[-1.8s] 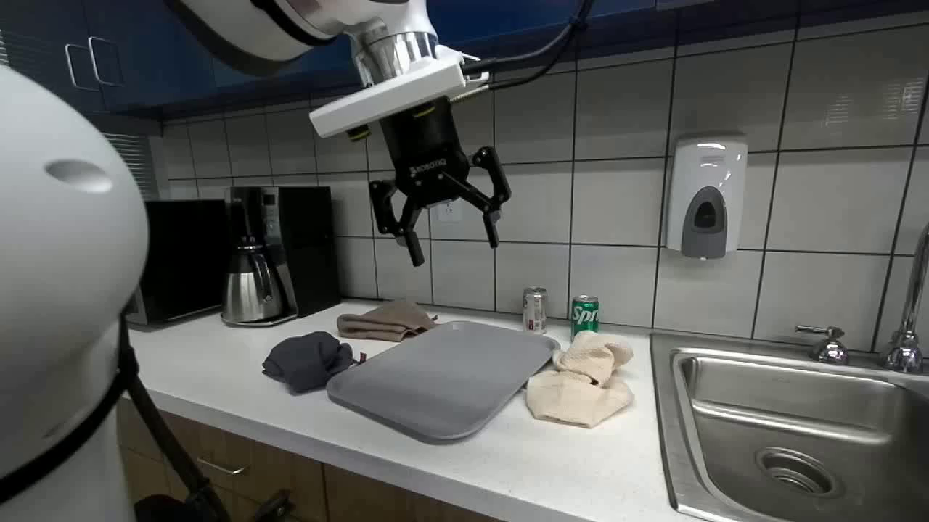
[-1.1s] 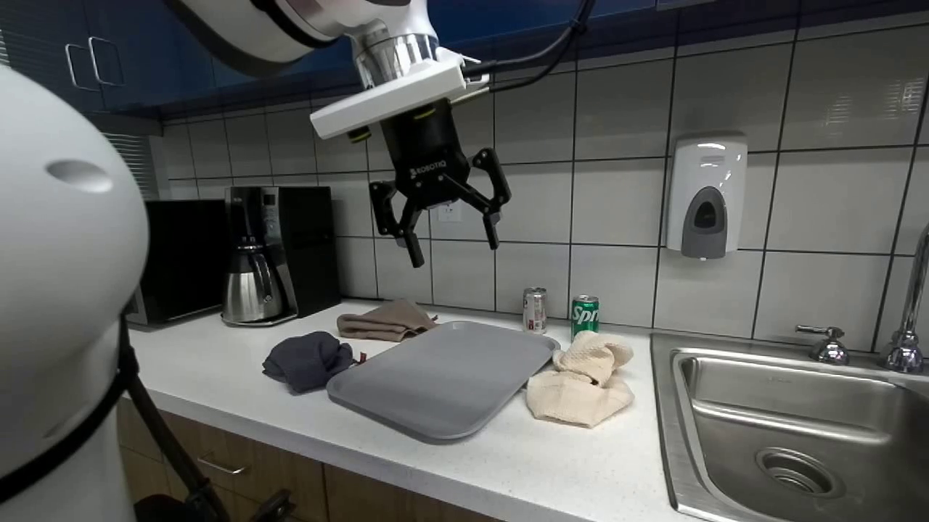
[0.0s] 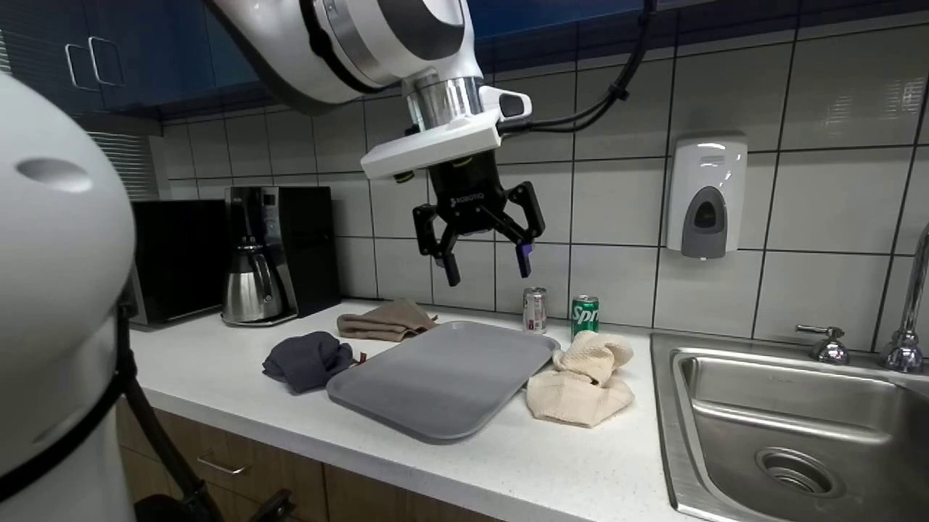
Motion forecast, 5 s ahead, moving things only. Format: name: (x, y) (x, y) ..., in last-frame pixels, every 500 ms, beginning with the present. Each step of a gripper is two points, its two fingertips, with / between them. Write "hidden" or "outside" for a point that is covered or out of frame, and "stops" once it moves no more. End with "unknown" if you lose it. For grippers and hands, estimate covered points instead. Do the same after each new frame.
gripper: (525, 275)/(458, 284) (560, 291)/(494, 298) (591, 303)/(526, 309) (615, 311)/(552, 317) (618, 327)/(560, 328) (614, 353)/(560, 350) (612, 377)/(558, 372) (617, 391)/(562, 386) (615, 396)/(565, 391) (594, 394)/(576, 392) (587, 380)/(582, 380)

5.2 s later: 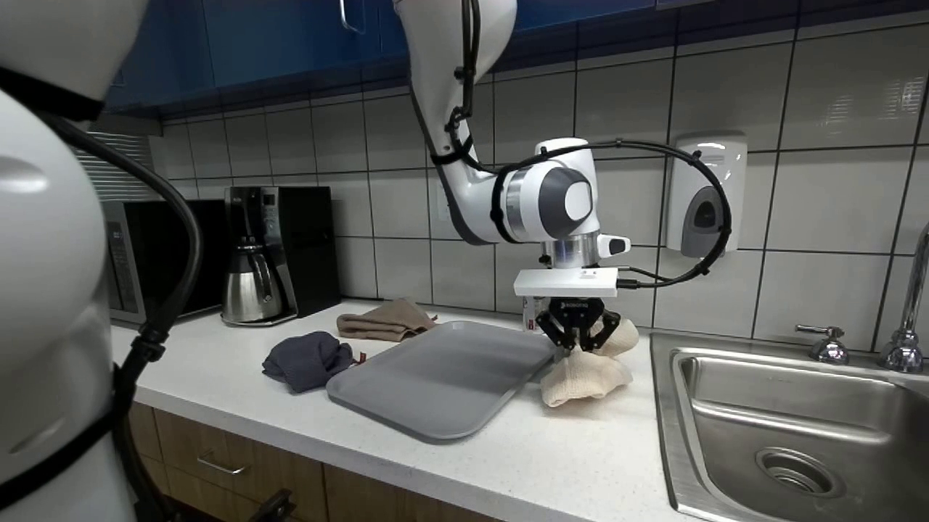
cream cloth: (586, 362) (577, 337) (556, 306) (530, 300) (522, 316) (515, 332) (508, 341) (504, 344) (502, 352) stops
gripper: (585, 370)/(579, 370) (574, 339)/(569, 339) (552, 302)/(546, 303) (521, 296)/(515, 297) (509, 313)/(504, 314) (513, 336)/(508, 336) (507, 341)/(502, 342) (503, 344)/(498, 345) (507, 348)/(495, 350) (519, 331)/(480, 337) (514, 316)/(466, 324)

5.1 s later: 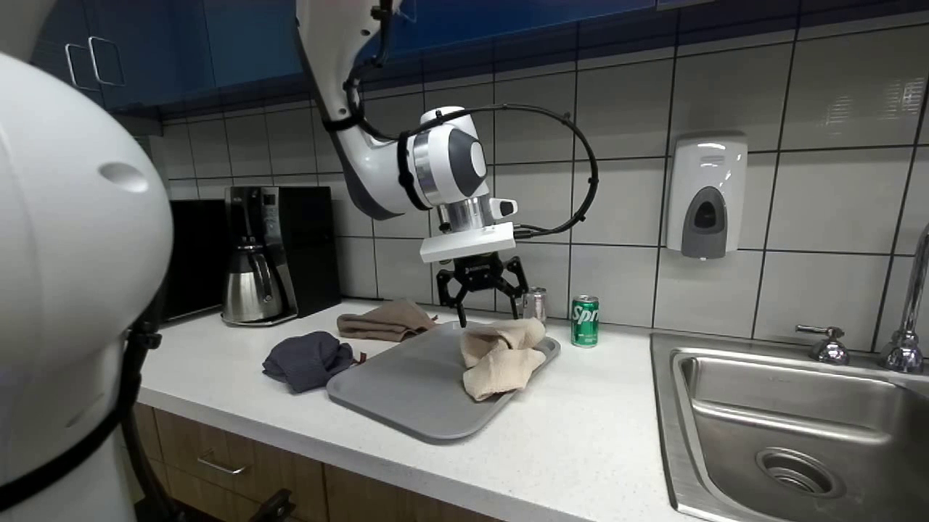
gripper: (514, 317)/(466, 326) (514, 318)/(466, 327) (514, 319)/(466, 327) (505, 316)/(458, 328) (484, 311)/(439, 323) (459, 302)/(415, 313) (431, 299)/(388, 310) (403, 299)/(360, 311) (379, 303)/(335, 313) (360, 313)/(314, 322) (354, 323)/(307, 333)

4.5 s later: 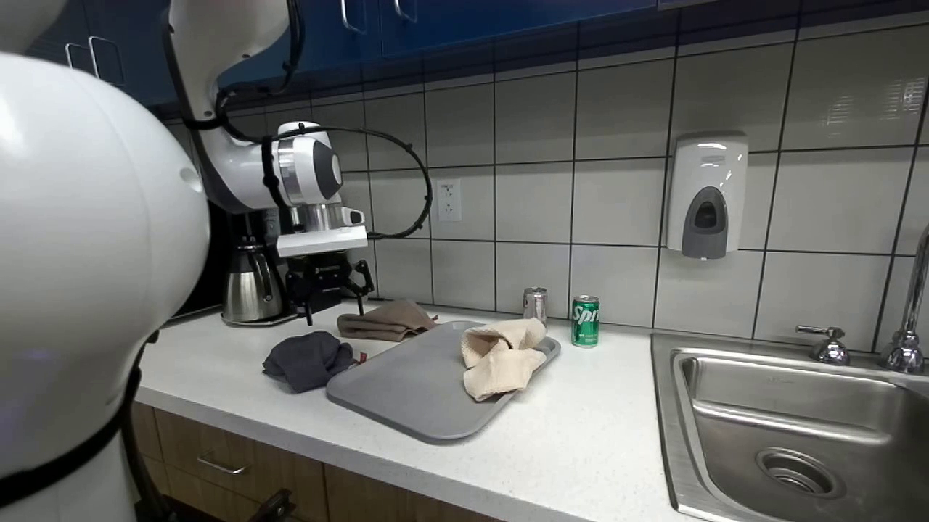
dark gray cloth: (309, 361) (309, 361) (309, 361) (309, 361) (308, 362) (309, 362) (312, 360) (313, 357) (323, 344) (334, 327) (353, 318)
gripper: (360, 314)/(313, 323) (353, 324)/(306, 333) (342, 331)/(293, 340) (336, 349)/(286, 358) (332, 360)/(282, 369) (338, 359)/(290, 369) (332, 365)/(306, 371) (326, 366)/(319, 368) (332, 348)/(326, 350) (344, 322)/(339, 324) (359, 305)/(354, 307)

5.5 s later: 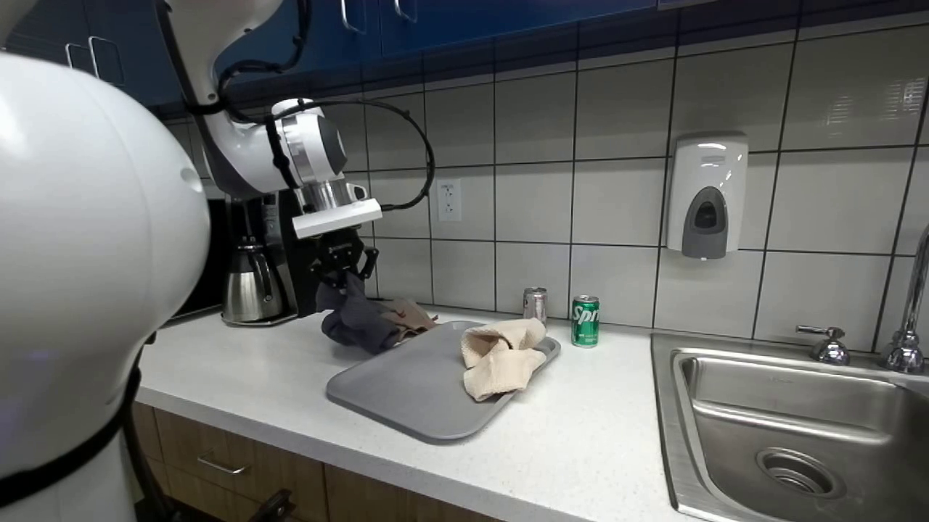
dark gray cloth: (357, 318) (365, 323) (385, 334) (400, 347) (411, 359) (421, 369) stops
gripper: (360, 301)/(355, 303) (366, 304)/(360, 306) (387, 313)/(381, 316) (403, 327)/(396, 329) (414, 346)/(408, 348) (431, 363)/(425, 365) (436, 366)/(427, 369) (437, 343)/(401, 355) (428, 307)/(381, 326) (424, 299)/(376, 318) (422, 290)/(376, 308)

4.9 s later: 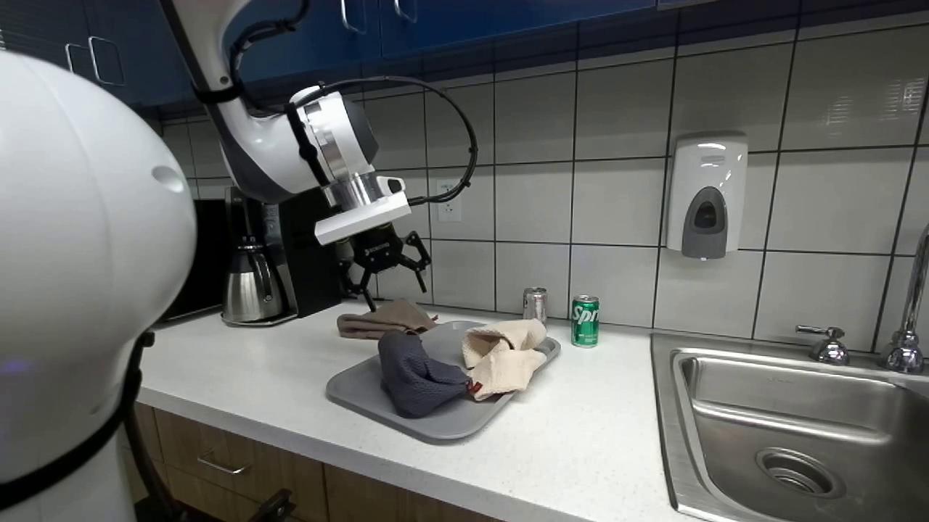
gripper: (422, 291)/(376, 310) (425, 292)/(383, 308) (428, 296)/(390, 311) (424, 295)/(389, 310) (417, 293)/(385, 307) (402, 292)/(372, 307) (397, 300)/(369, 315) (399, 309)/(372, 324) (397, 314)/(371, 329) stops

